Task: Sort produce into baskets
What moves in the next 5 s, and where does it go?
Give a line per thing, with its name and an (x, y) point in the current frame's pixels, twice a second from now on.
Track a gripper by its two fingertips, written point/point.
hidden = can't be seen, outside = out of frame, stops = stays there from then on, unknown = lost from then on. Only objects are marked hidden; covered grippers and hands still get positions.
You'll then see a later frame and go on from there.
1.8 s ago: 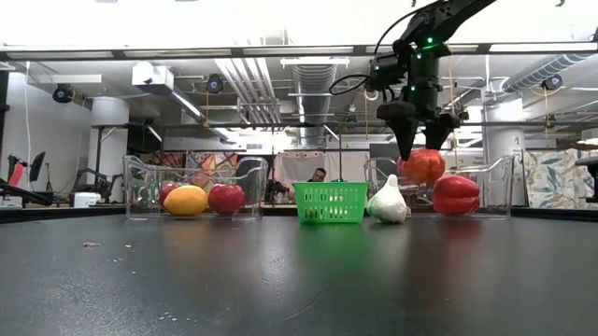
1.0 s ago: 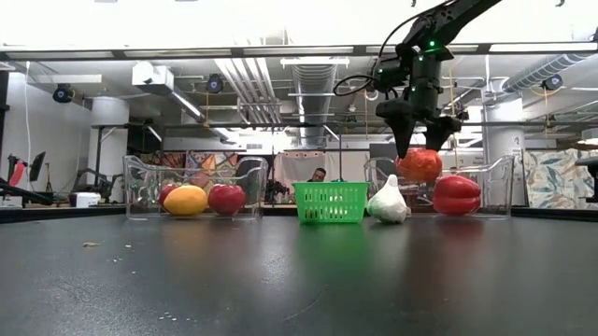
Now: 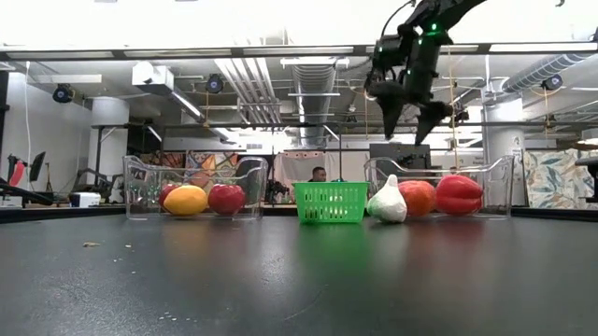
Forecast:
left gripper: outside (19, 72)/(87, 38) (0, 174)/(0, 165) (0, 188)/(0, 183) outside outside outside outside outside outside outside
right gripper: (388, 140)/(417, 147) (377, 110)/(405, 122) (374, 110)/(399, 121) (374, 110)/(399, 121) (369, 61)/(389, 82) outside outside outside outside outside outside

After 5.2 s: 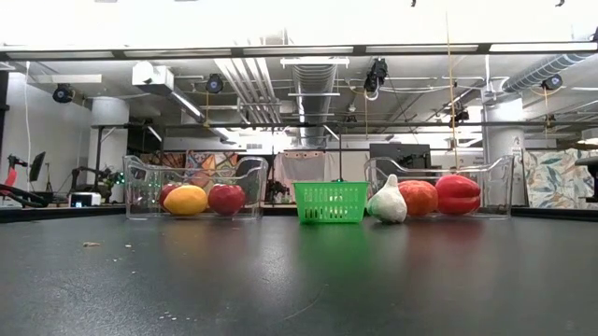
small dark berry: hidden (301, 21) (323, 112) (327, 196) (327, 213) stops
green lime: hidden hidden hidden hidden hidden hidden hidden hidden hidden (52, 138) (174, 79)
left gripper: outside outside (82, 85)/(115, 63) (63, 87)/(100, 69) (12, 137)/(19, 125) outside outside outside outside (39, 138)/(71, 137) (165, 79)/(186, 74)
right gripper: outside (290, 17)/(301, 28) (308, 110)/(320, 116) (310, 123)/(325, 130) (310, 113)/(325, 122) (310, 111)/(325, 120) (310, 111)/(324, 120) (312, 109)/(327, 118) (319, 102)/(333, 113) (328, 83)/(340, 97) (344, 14)/(351, 35)

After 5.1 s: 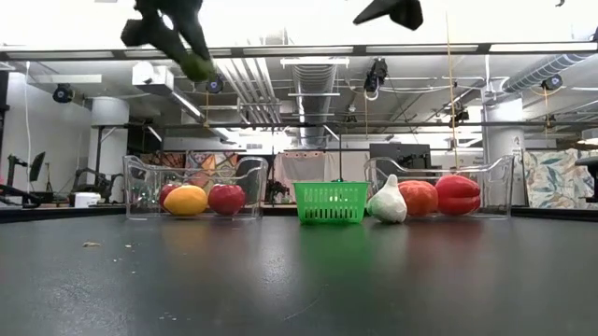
green lime: (198, 67) (176, 123) (158, 175) (150, 203) stops
brown onion: hidden hidden hidden hidden hidden hidden hidden hidden hidden (591, 152) (449, 92)
left gripper: (190, 67)/(208, 62) (166, 123)/(185, 122) (152, 159)/(169, 161) (164, 146)/(182, 144) (199, 104)/(217, 92) (221, 84)/(240, 63) (227, 80)/(245, 59) stops
right gripper: (348, 0)/(353, 22) (348, 0)/(354, 20) (351, 1)/(360, 24) (385, 2)/(404, 29) (461, 0)/(488, 25) outside outside outside outside (596, 140)/(596, 145) (430, 82)/(462, 80)

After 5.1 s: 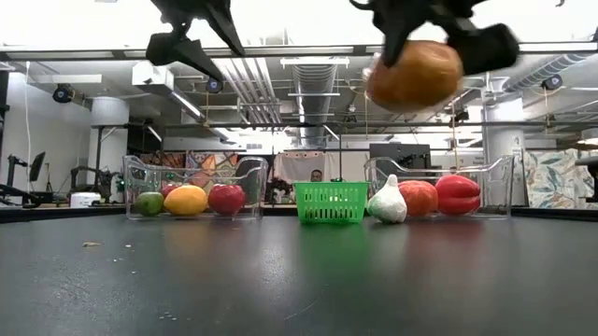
brown onion: (414, 77) (397, 84) (401, 122) (410, 158) (414, 196) hidden hidden hidden hidden hidden hidden
left gripper: (225, 81)/(244, 56) (143, 85)/(168, 59) (83, 81)/(113, 53) (86, 82)/(121, 54) (68, 83)/(106, 58) (0, 89)/(45, 75) outside outside outside outside outside
right gripper: (388, 67)/(428, 63) (383, 80)/(411, 78) (395, 126)/(412, 121) (406, 155)/(419, 151) (406, 156)/(423, 155) (402, 129)/(423, 131) (397, 119)/(418, 124) (394, 116)/(417, 120) (394, 116)/(416, 120) (392, 105)/(415, 112) (390, 77)/(414, 93)

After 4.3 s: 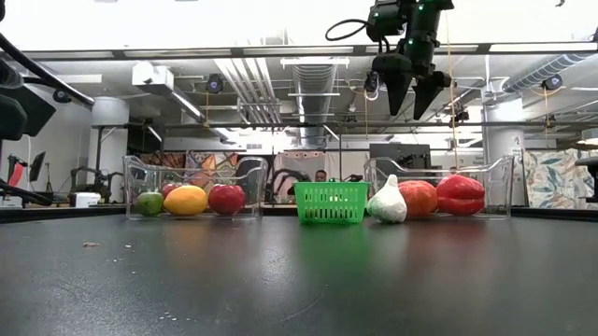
small red strawberry: hidden hidden hidden (192, 148) (196, 171) (199, 194) (201, 207) stops
left gripper: outside outside outside (188, 147)/(199, 149) (187, 149)/(200, 149) (186, 150)/(201, 149) (190, 131)/(207, 126) (200, 92)/(217, 78) (197, 83)/(214, 68) (197, 83)/(215, 69) (199, 89)/(218, 76)
right gripper: (393, 116)/(416, 120) (391, 88)/(415, 100) (389, 60)/(414, 81) (387, 33)/(413, 61) (396, 28)/(423, 58) (406, 23)/(434, 55) (411, 21)/(440, 53) outside outside outside outside

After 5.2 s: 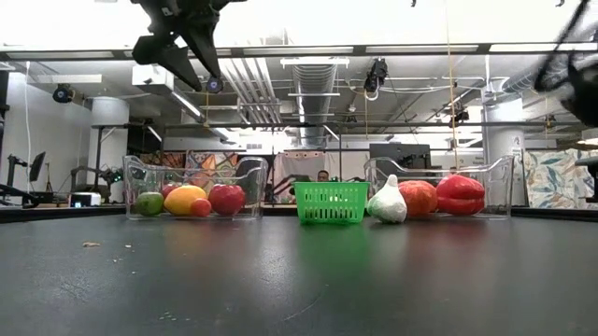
small red strawberry: (201, 207) (201, 207) (201, 207) (199, 207) (190, 207) stops
round orange: hidden hidden hidden (240, 123) (237, 167) (241, 195) stops
right gripper: outside outside outside (223, 105)/(251, 122) (216, 119)/(244, 138) (217, 107)/(241, 129) (218, 71)/(240, 98) stops

